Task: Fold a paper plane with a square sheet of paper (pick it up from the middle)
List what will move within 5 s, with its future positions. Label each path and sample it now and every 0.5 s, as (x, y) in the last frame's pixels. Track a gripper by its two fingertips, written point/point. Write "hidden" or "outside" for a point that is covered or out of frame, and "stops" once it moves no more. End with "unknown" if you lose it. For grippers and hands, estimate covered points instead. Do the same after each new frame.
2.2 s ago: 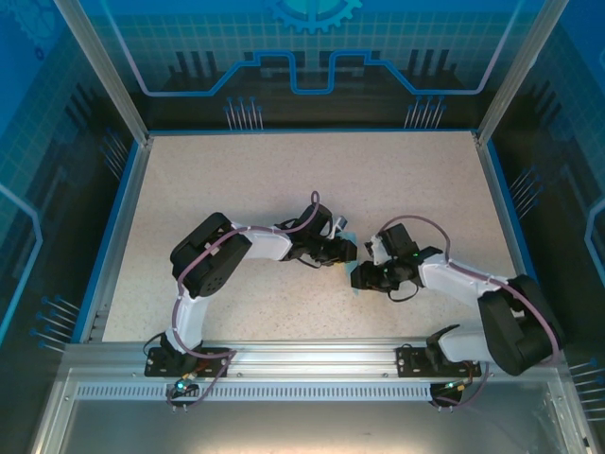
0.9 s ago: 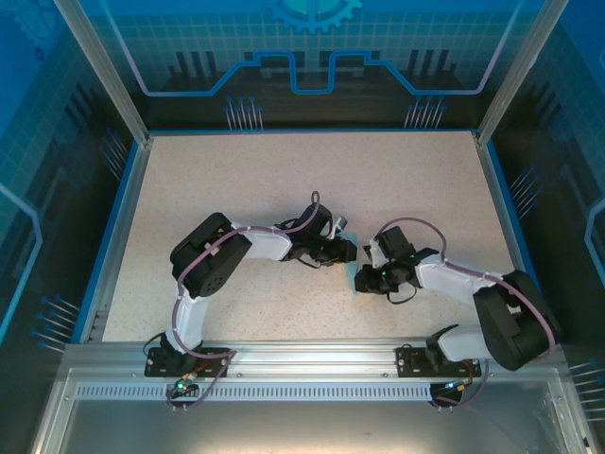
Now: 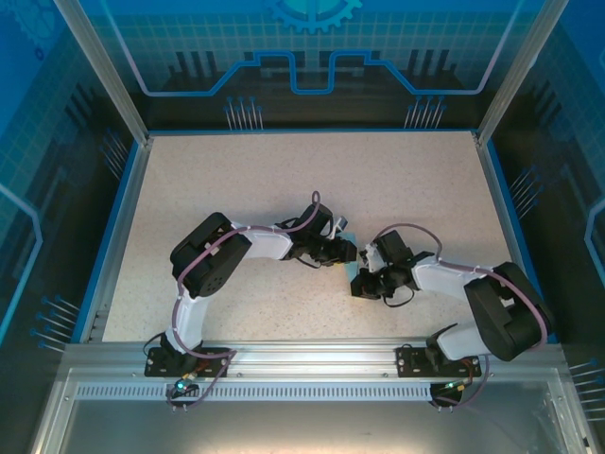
robot's left gripper: (348, 261)/(356, 259) (348, 262)/(356, 260) (348, 261)/(356, 259) (348, 261)/(357, 259) (348, 248)/(358, 246) (346, 253)/(355, 250) (346, 253)/(355, 250) (346, 252)/(356, 250) (344, 239)/(354, 236) (341, 243)/(350, 240) (329, 229)/(339, 226)
robot's right gripper: (351, 294)/(352, 294) (355, 283)/(365, 284) (352, 274)/(363, 276) (355, 274)/(360, 275) (357, 275)/(360, 275) (358, 274)/(361, 275) (347, 264)/(348, 264) (350, 273)/(351, 273) stops

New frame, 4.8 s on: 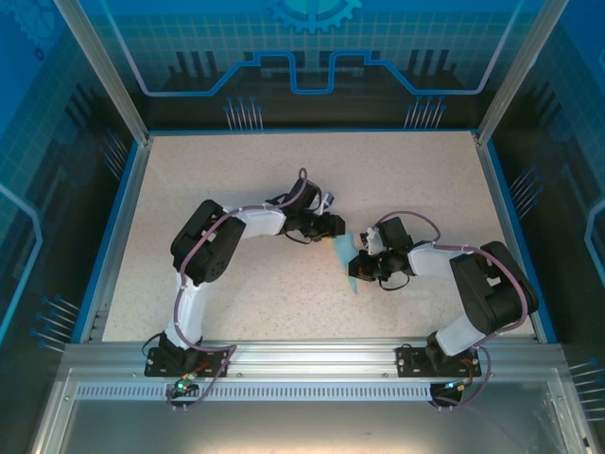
robot's left gripper: (335, 236)/(344, 233) (326, 225)/(336, 222) (350, 239)/(356, 238) (344, 252)/(349, 251) (335, 241)/(342, 240) (331, 232)/(338, 229) (322, 227)/(330, 224) (338, 236)/(343, 235) (338, 248)/(342, 247) stops
robot's right gripper: (348, 274)/(348, 274) (348, 274)/(348, 274) (347, 274)/(347, 274) (347, 274)/(347, 274) (346, 274)/(346, 274) (346, 274)/(346, 274) (345, 274)/(345, 274) (343, 273)/(343, 273) (341, 273)/(341, 273) (341, 279)/(341, 279) (347, 289)/(347, 290)

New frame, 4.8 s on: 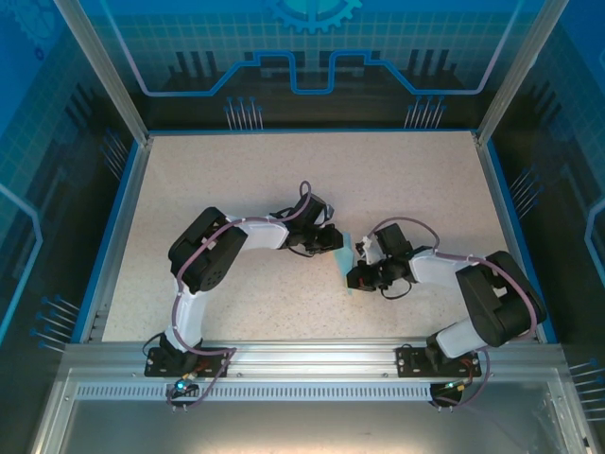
light blue paper plane: (341, 254) (341, 255) (341, 255) (341, 255) (341, 255) (341, 256) (338, 256) (331, 256) stops
robot's left gripper: (337, 248)/(341, 247) (337, 248)/(341, 247) (334, 250)/(341, 249) (331, 253)/(340, 252) (325, 263)/(346, 262) (328, 254)/(351, 252) (324, 261)/(325, 261) (316, 258)/(317, 258) stops
robot's right gripper: (346, 285)/(346, 285) (351, 292)/(351, 292) (360, 284)/(364, 285) (364, 275)/(375, 277) (366, 272)/(378, 275) (365, 274)/(378, 277) (360, 275)/(373, 278) (340, 264)/(354, 266) (330, 265)/(345, 265) (331, 263)/(348, 263) (324, 271)/(340, 271)

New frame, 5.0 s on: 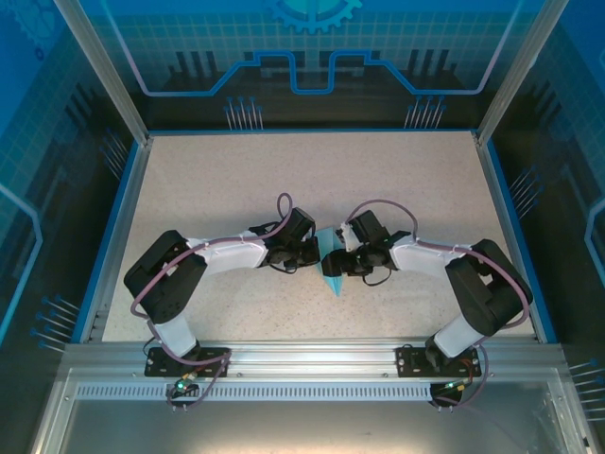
light blue paper plane: (329, 256) (329, 256) (327, 253) (332, 232) (332, 236) (329, 239) (329, 242) stops
robot's left gripper: (315, 258)/(316, 258) (315, 259)/(316, 258) (312, 258)/(319, 257) (285, 253)/(297, 249) (260, 257)/(277, 252) (253, 260)/(272, 254) stops
robot's right gripper: (324, 271)/(340, 270) (326, 271)/(334, 270) (330, 267)/(331, 266) (336, 245)/(337, 245) (335, 247)/(336, 246) (333, 250)/(335, 250) (332, 252)/(334, 252) (327, 253)/(335, 252) (325, 251)/(330, 250) (330, 249)/(331, 249) (332, 254)/(335, 254)

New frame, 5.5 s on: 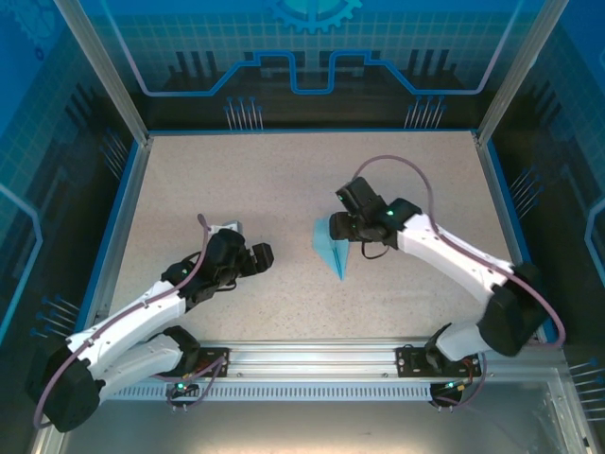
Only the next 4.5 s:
robot's left gripper: (240, 259)/(267, 252) (213, 250)/(247, 243) (177, 241)/(209, 227) (178, 224)/(211, 213) (188, 217)/(220, 213) (195, 215)/(226, 213) stops
robot's right gripper: (337, 228)/(357, 228) (401, 224)/(434, 227) (399, 221)/(427, 220) (389, 215)/(420, 210) stops

